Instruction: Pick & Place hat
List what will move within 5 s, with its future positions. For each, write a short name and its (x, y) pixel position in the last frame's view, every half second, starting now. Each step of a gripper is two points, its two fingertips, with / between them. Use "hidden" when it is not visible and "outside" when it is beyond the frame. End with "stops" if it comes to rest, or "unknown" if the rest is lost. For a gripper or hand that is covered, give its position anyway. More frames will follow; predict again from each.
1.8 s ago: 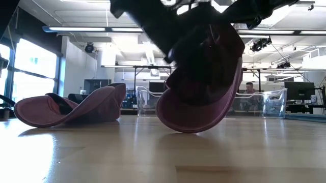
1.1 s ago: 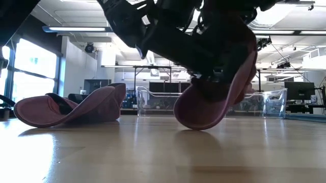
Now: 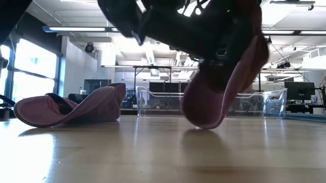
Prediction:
pink baseball cap: (228, 70) (229, 69) (228, 81) (231, 102) (242, 105) (249, 106) (251, 107) (251, 108) (251, 108) (248, 107) (240, 104)
robot's left gripper: (250, 63)/(250, 63) (241, 70)/(241, 70) (203, 55)/(203, 55) (178, 66)/(178, 66) (175, 104)/(175, 105) (200, 87)/(200, 88) (197, 55)/(197, 55) (210, 88)/(213, 87) (212, 101)/(218, 102) (217, 87)/(217, 87) (215, 74)/(215, 74)
robot's right gripper: outside outside (223, 17)/(223, 18) (251, 83)/(251, 83) (259, 77)/(262, 78) (251, 62)/(249, 65) (245, 109)/(246, 109) (250, 110)/(250, 110) (245, 102)/(245, 102) (243, 104)/(243, 104) (234, 111)/(233, 111)

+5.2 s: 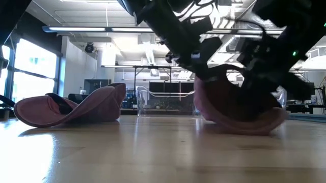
pink baseball cap: (236, 103) (227, 105) (227, 105) (225, 104) (224, 107) (228, 111) (230, 112) (230, 113) (230, 113) (240, 109) (244, 109)
robot's left gripper: (208, 77)/(208, 77) (192, 74)/(197, 76) (157, 60)/(160, 66) (138, 65)/(142, 73) (153, 91)/(157, 98) (163, 90)/(168, 97) (164, 90)/(169, 96) (164, 88)/(170, 94) (165, 90)/(170, 96) (177, 104)/(181, 110) (147, 84)/(152, 91)
robot's right gripper: (236, 101)/(236, 101) (239, 60)/(239, 61) (234, 81)/(235, 77) (218, 78)/(218, 78) (219, 103)/(219, 104) (225, 101)/(220, 108) (220, 75)/(216, 81) (221, 120)/(221, 120) (239, 104)/(240, 104) (250, 110)/(249, 117) (263, 100)/(259, 109)

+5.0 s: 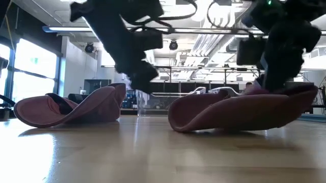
pink baseball cap: (244, 109) (244, 112) (243, 112) (227, 110) (228, 109) (228, 109) (227, 110) (218, 101) (208, 61) (211, 87) (210, 88)
robot's left gripper: (147, 84)/(152, 91) (222, 79)/(226, 83) (227, 116)/(233, 126) (163, 98)/(163, 109) (152, 97)/(152, 102) (168, 92)/(168, 97) (173, 95)/(173, 99) (158, 67)/(157, 71) (145, 7)/(145, 8) (171, 12)/(169, 10) (183, 43)/(172, 27)
robot's right gripper: (263, 100)/(259, 109) (294, 120)/(293, 122) (281, 103)/(280, 107) (283, 97)/(280, 101) (285, 84)/(277, 90) (297, 85)/(272, 80) (283, 128)/(258, 112) (230, 86)/(228, 85) outside (209, 32)/(209, 33) (205, 39)/(204, 39)

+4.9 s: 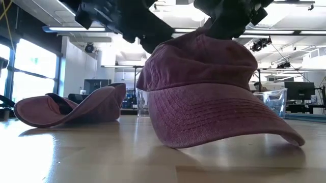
pink baseball cap: (211, 89) (206, 85) (196, 67) (199, 65) (203, 59) (193, 62) (195, 67) (200, 68) (188, 55) (186, 69) (186, 72)
robot's left gripper: (182, 45)/(173, 31) (179, 38)/(172, 28) outside (169, 1)/(169, 1) outside outside (172, 3)/(172, 3) (162, 48)/(159, 47) (139, 40)/(139, 40) (157, 61)/(157, 59) (160, 65)/(160, 65)
robot's right gripper: (206, 38)/(206, 38) (206, 21)/(205, 22) outside outside/(236, 11) outside outside/(197, 8) outside/(208, 3) (204, 2)/(202, 5) (181, 20)/(181, 20) (181, 49)/(181, 49) (181, 50)/(182, 50)

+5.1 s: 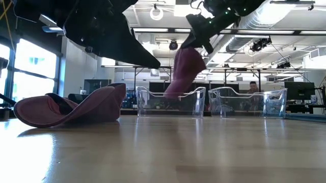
pink baseball cap: (185, 71) (190, 80) (190, 86) (189, 89) stops
robot's left gripper: (160, 66)/(159, 65) (160, 65)/(160, 65) (160, 65)/(160, 65) (160, 66)/(159, 65) (160, 66)/(159, 65) (160, 67)/(160, 66) (118, 59)/(120, 62) (87, 92)/(93, 98) (87, 107)/(94, 112) (95, 100)/(103, 106) (93, 109)/(97, 114)
robot's right gripper: (182, 47)/(183, 47) (187, 55)/(187, 56) (181, 61)/(181, 62) (188, 68)/(189, 69) (191, 62)/(194, 63) (202, 46)/(206, 48) (206, 55)/(207, 59) (215, 44)/(211, 51) stops

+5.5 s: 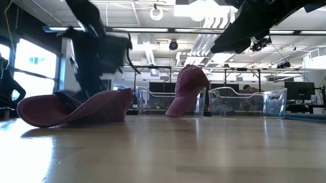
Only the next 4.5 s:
dark green baseball cap: (92, 104) (137, 105) (183, 105) (213, 103) (215, 101) (199, 104) (175, 104) (179, 103) (197, 98) (214, 95)
robot's left gripper: (92, 93)/(92, 93) (122, 43)/(122, 43) (164, 86)/(164, 87) (161, 84)/(157, 90) (147, 69)/(142, 76) (144, 80)/(140, 86) (149, 54)/(146, 56) (151, 59)/(149, 61) (146, 74)/(144, 76) (171, 67)/(167, 67)
robot's right gripper: (216, 43)/(212, 50) (236, 5)/(229, 17) outside outside/(256, 8) (257, 64)/(254, 68) (215, 83)/(214, 84) (218, 66)/(216, 67) (209, 80)/(204, 88) (260, 89)/(259, 89) (265, 79)/(265, 80)

